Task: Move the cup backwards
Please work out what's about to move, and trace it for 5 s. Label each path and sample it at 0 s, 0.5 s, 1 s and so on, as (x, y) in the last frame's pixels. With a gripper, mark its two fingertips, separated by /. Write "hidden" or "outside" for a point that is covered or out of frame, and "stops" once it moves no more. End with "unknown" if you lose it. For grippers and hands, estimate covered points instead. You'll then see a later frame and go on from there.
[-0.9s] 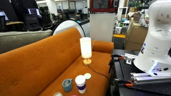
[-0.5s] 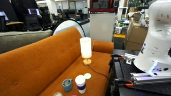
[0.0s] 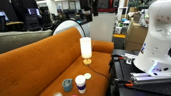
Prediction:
white cup with purple band: (81, 84) (81, 84) (81, 84) (81, 84) (81, 84) (81, 84) (81, 84) (81, 84) (80, 84) (80, 83) (80, 80)
black two-finger gripper: (90, 21)/(96, 16) (85, 35)/(92, 29) (80, 49)/(89, 42) (75, 62)/(86, 55) (76, 68)/(87, 62) (77, 74)/(88, 69) (78, 77)/(89, 73) (80, 81)/(90, 76) (81, 80)/(87, 77) (81, 80)/(85, 78) (82, 76)/(84, 75)

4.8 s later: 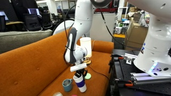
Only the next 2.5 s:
white cup with purple band: (80, 83) (80, 74) (77, 70) (74, 68) (74, 71) (75, 72)
black two-finger gripper: (82, 79)/(84, 78) (83, 71)/(84, 70) (80, 67)/(81, 67) (76, 66)/(77, 66) (77, 68)/(78, 68) (76, 68)/(82, 68)

